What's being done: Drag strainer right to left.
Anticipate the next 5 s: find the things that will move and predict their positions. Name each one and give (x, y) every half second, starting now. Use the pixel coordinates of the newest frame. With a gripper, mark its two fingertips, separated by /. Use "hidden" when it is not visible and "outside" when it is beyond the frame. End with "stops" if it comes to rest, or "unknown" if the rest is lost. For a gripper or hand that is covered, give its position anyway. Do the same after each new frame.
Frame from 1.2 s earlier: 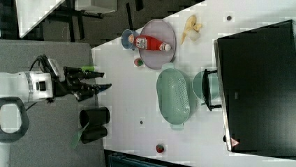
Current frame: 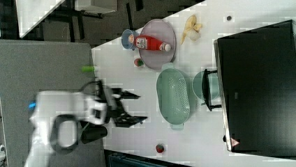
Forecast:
green oval strainer: (173, 96) (173, 96) (173, 96) (172, 97) (171, 98) (160, 103) (151, 106) (140, 106) (132, 105) (127, 105) (122, 105)
black robot gripper: (141, 96)/(148, 117) (160, 95)/(163, 115) (169, 91)/(172, 110) (170, 91)/(173, 109) (170, 91)/(172, 108) (158, 95)/(160, 112) (147, 98)/(149, 114) (136, 96)/(137, 113) (129, 96)/(130, 112) (124, 97)/(125, 112) (120, 98)/(121, 112)

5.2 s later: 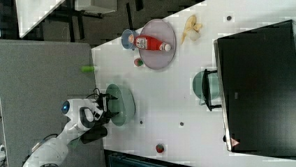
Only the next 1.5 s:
black robot gripper: (118, 98)/(119, 113) (101, 86)/(107, 101) (98, 82)/(108, 100) (112, 88)/(126, 112)

